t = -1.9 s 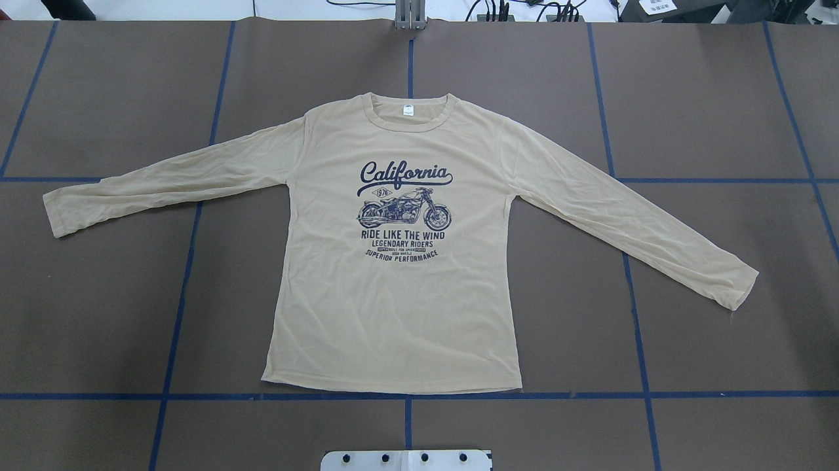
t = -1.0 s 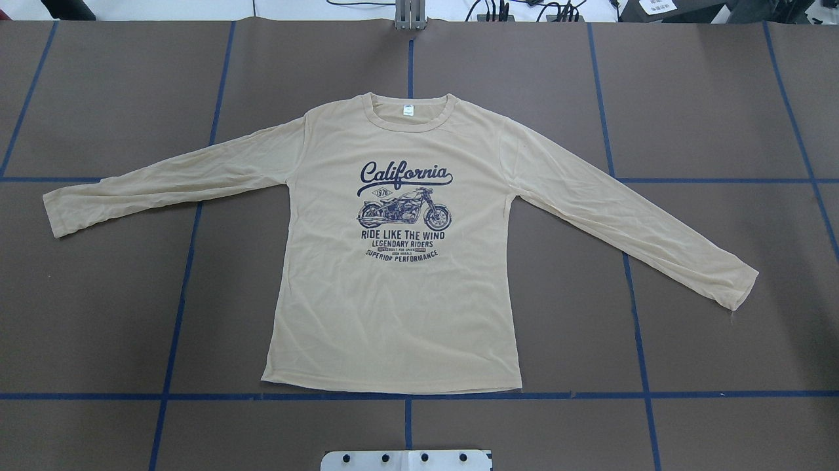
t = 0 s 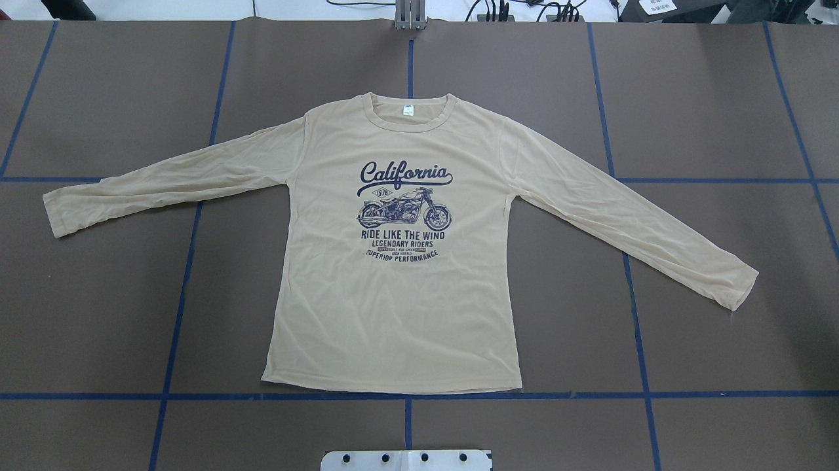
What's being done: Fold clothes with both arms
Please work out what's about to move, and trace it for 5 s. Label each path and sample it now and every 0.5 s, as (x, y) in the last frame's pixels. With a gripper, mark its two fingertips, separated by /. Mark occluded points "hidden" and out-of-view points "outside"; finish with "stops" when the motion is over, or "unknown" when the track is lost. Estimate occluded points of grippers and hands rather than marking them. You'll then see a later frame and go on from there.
robot's right gripper: outside (785, 168)/(830, 167) (755, 222)/(797, 224) (735, 247)/(765, 247) (730, 258)/(758, 257) (736, 263)/(761, 262) (737, 267)/(760, 266) (739, 270)/(757, 269) (748, 272)/(752, 271) (740, 266)/(740, 266) (683, 220)/(683, 220)

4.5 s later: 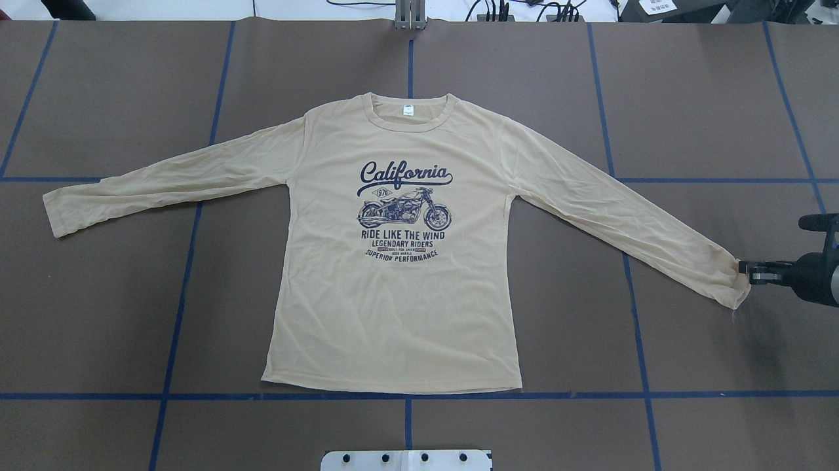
beige long-sleeve shirt: (404, 234) (393, 235) (383, 235) (372, 235) stops
robot's left gripper: outside outside outside outside outside outside outside outside outside/(28, 155) (9, 160)/(51, 186) (6, 188)/(46, 215)
robot's right gripper: (740, 266)/(740, 266) (681, 219)/(681, 219) (554, 137)/(554, 137) (422, 79)/(422, 79) (318, 78)/(318, 78) (265, 89)/(275, 93) (233, 68)/(284, 86) (307, 54)/(365, 66) (461, 76)/(517, 77) (660, 128)/(715, 116) (761, 156)/(814, 141)

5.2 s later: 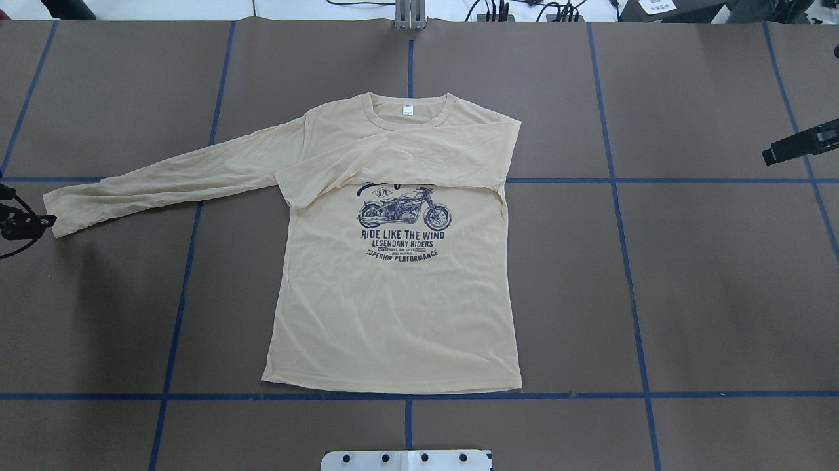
beige long-sleeve shirt: (367, 238) (367, 238) (367, 238) (367, 238) (367, 238) (367, 238) (367, 238) (372, 239) (380, 240) (392, 243) (395, 245)
robot's left gripper: (16, 196)/(53, 221) (34, 208)/(66, 231) (39, 212)/(68, 232) (47, 216)/(72, 234) (51, 218)/(71, 233) (57, 222)/(67, 229) (66, 223)/(66, 224) (96, 215)/(97, 215) (196, 142)/(196, 142) (338, 100)/(338, 100) (474, 131)/(474, 131)

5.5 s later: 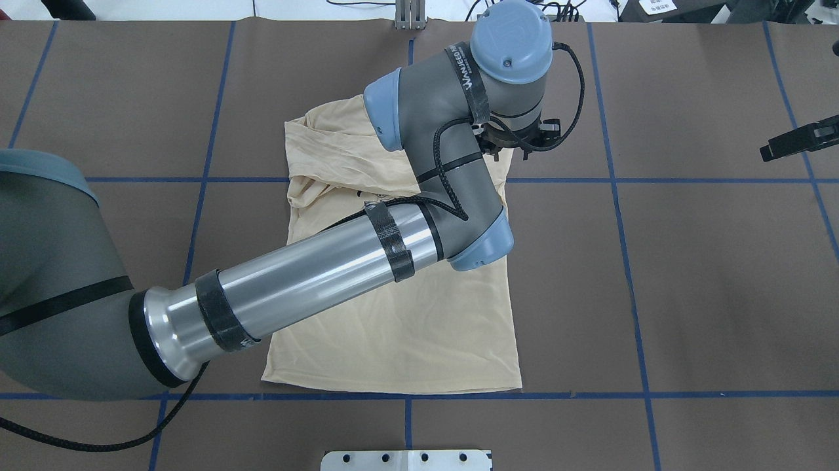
robot's left gripper: (500, 155)/(520, 154) (436, 159)/(487, 165) (305, 191)/(354, 206) (216, 244)/(266, 258) (235, 327)/(283, 329) (260, 359)/(287, 358) (266, 363)/(288, 362) (266, 365)/(286, 365) (266, 372)/(285, 372) (271, 375)/(280, 375) (278, 375)/(278, 375)
robot's right gripper: (764, 154)/(817, 141) (708, 143)/(762, 138) (600, 200)/(655, 201) (541, 287)/(596, 291) (535, 315)/(589, 323) (534, 314)/(589, 323) (532, 316)/(587, 325) (532, 318)/(586, 326) (531, 318)/(585, 326) (530, 319)/(584, 327) (518, 325)/(571, 334)

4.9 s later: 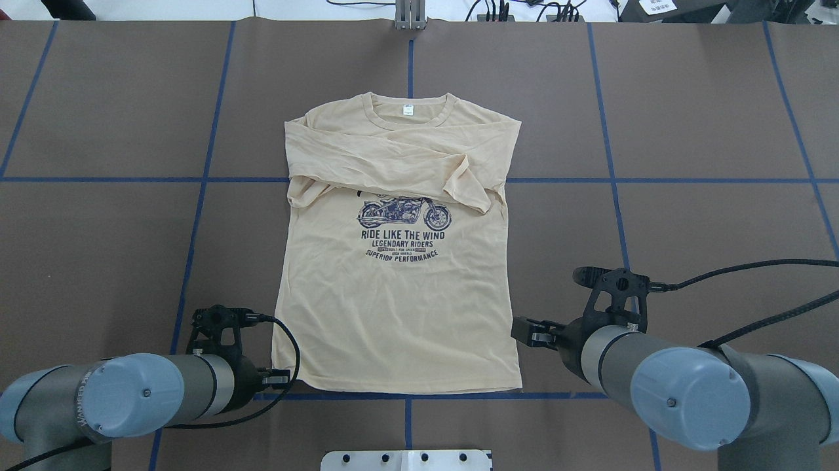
beige long-sleeve shirt: (397, 246) (397, 246) (397, 246) (397, 246) (397, 246) (398, 246) (395, 274) (392, 299) (391, 270) (391, 242) (388, 230)
robot's left gripper: (277, 375)/(277, 375) (281, 375)/(281, 375) (281, 375)/(281, 375) (282, 375)/(282, 375) (282, 375)/(282, 375) (284, 375)/(284, 375) (275, 393)/(275, 393) (248, 425)/(248, 425) (287, 351)/(287, 351) (275, 247)/(275, 247) (257, 189)/(258, 189)
robot's right gripper: (521, 324)/(575, 332) (504, 350)/(554, 356) (513, 372)/(535, 374) (508, 379)/(528, 380) (504, 379)/(523, 380) (505, 374)/(506, 375) (512, 368)/(512, 368) (541, 393)/(542, 393) (513, 318)/(513, 318) (516, 235)/(516, 235) (500, 186)/(501, 186)

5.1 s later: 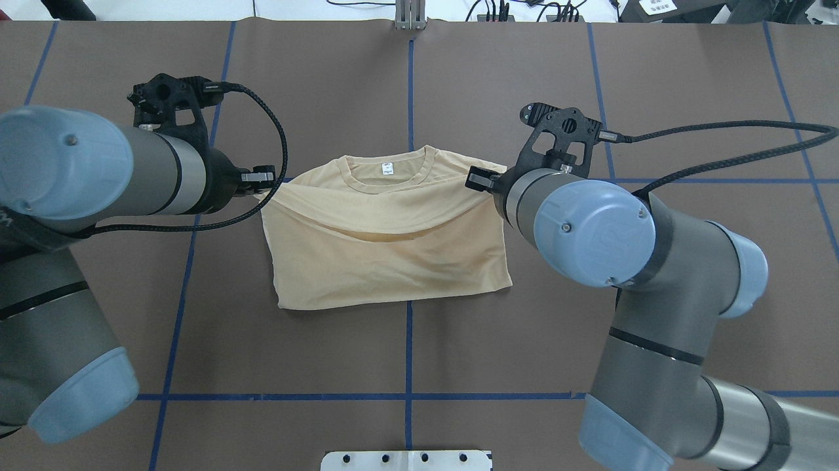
robot's left gripper: (258, 185)/(258, 185) (278, 165)/(278, 165) (276, 163)/(276, 163) (271, 154)/(272, 154) (259, 151)/(281, 152) (244, 178)/(293, 181) (264, 263)/(311, 265) (270, 286)/(314, 288) (282, 288)/(307, 289) (293, 288)/(295, 288) (271, 251)/(272, 251)
robot's right gripper: (499, 181)/(500, 181) (484, 157)/(484, 157) (485, 154)/(485, 154) (493, 142)/(494, 142) (488, 140)/(502, 143) (495, 138)/(540, 142) (543, 144)/(593, 145) stops

